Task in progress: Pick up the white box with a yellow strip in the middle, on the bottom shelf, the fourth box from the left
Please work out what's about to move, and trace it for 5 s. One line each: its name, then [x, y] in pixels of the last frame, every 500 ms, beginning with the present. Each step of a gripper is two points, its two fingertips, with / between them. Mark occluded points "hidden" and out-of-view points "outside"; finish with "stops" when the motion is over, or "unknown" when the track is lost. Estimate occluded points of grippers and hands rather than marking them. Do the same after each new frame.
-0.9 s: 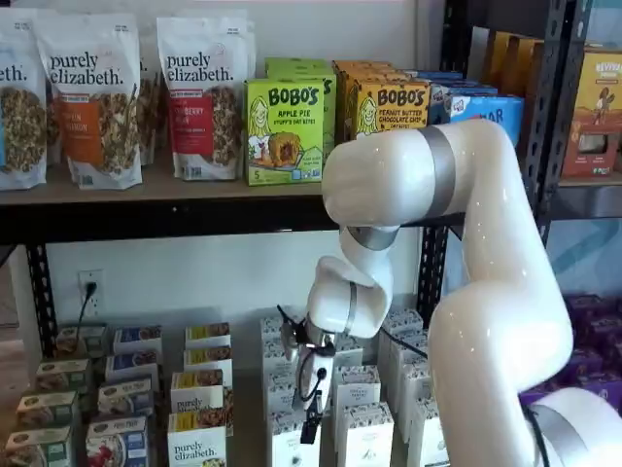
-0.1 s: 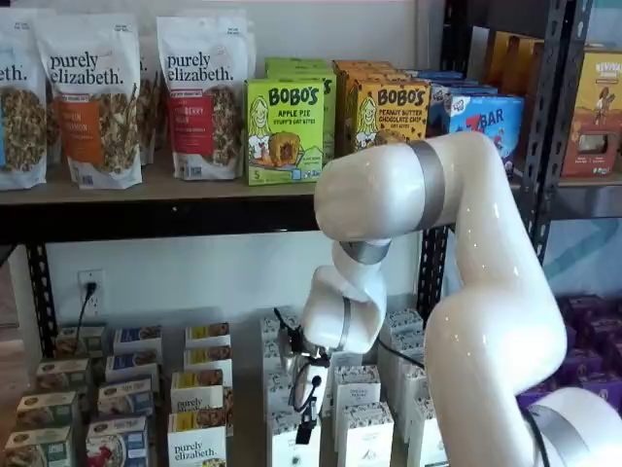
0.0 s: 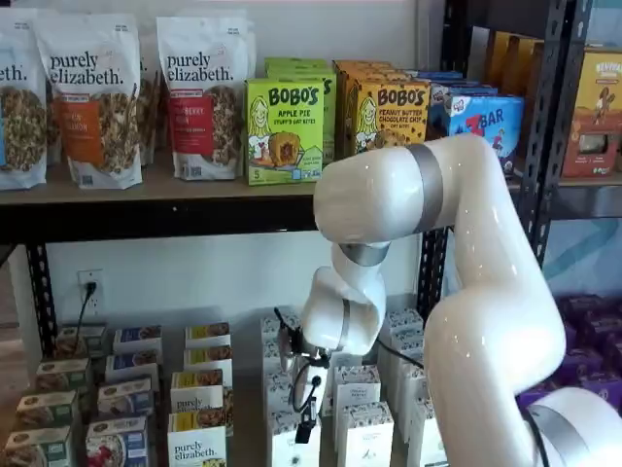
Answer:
robot gripper: [301, 443]/[300, 411] [301, 440]/[299, 409] [301, 441]/[299, 409] [301, 444]/[299, 413] [300, 448]/[299, 417] [301, 450]/[299, 419] [301, 452]/[299, 422] [300, 452]/[298, 428] [300, 451]/[297, 433] stops

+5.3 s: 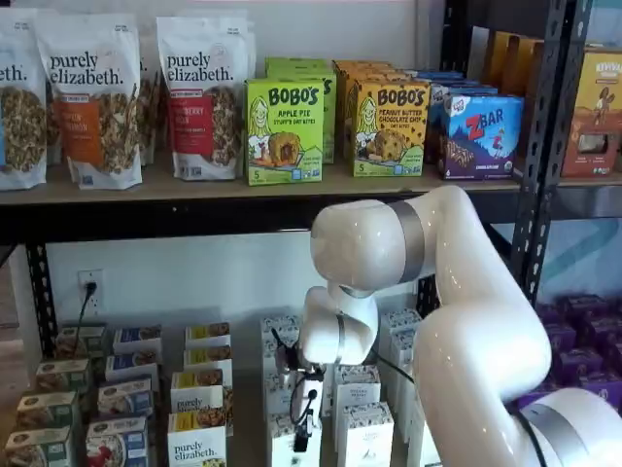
white box with yellow strip: [294, 461] [294, 463] [294, 465] [297, 465] [302, 465] [309, 465] [321, 465] [333, 462] [337, 439] [338, 415] [338, 392]
robot gripper: [299, 450]/[296, 437] [300, 453]/[297, 439] [300, 456]/[297, 442] [303, 462]/[299, 447] [308, 465]/[304, 455] [317, 465]/[313, 459] [330, 461]/[324, 450] [342, 448]/[335, 433] [347, 422]/[339, 408] [348, 398]/[340, 385] [349, 375]/[341, 362]

